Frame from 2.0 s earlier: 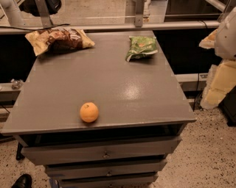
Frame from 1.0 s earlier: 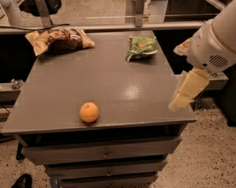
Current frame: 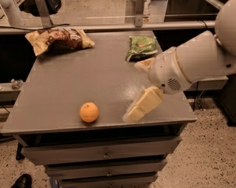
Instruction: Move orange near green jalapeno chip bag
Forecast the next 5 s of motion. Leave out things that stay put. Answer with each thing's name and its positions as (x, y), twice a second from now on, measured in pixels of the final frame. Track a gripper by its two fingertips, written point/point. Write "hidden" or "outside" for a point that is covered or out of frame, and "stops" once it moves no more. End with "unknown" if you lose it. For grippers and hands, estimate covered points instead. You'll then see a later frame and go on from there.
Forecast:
orange: (89, 112) (89, 112) (89, 112) (89, 112) (89, 112) (90, 111) (90, 107) (96, 106) (114, 99) (116, 97) (135, 87)
robot gripper: (126, 120)/(135, 66) (109, 131)/(121, 76) (98, 137)/(112, 85) (93, 137)/(110, 88) (87, 137)/(107, 90) (85, 127)/(100, 94) (86, 114)/(93, 99) (91, 113)/(98, 98) (110, 107)/(116, 91) (112, 106)/(118, 90) (130, 95)/(138, 80)

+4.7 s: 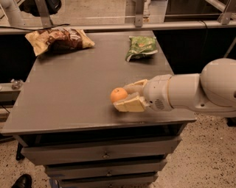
orange: (119, 96) (143, 82) (159, 71) (169, 61) (167, 58) (158, 57) (151, 57) stops
robot gripper: (114, 104)/(121, 89) (138, 90)/(146, 76) (153, 77)/(161, 66) (164, 66)/(172, 56) (161, 62)/(169, 53) (153, 61)/(161, 53) (147, 61)/(154, 53) (146, 60)/(155, 51) (146, 63)/(160, 49) (145, 68)/(166, 48) (146, 70)/(171, 48)

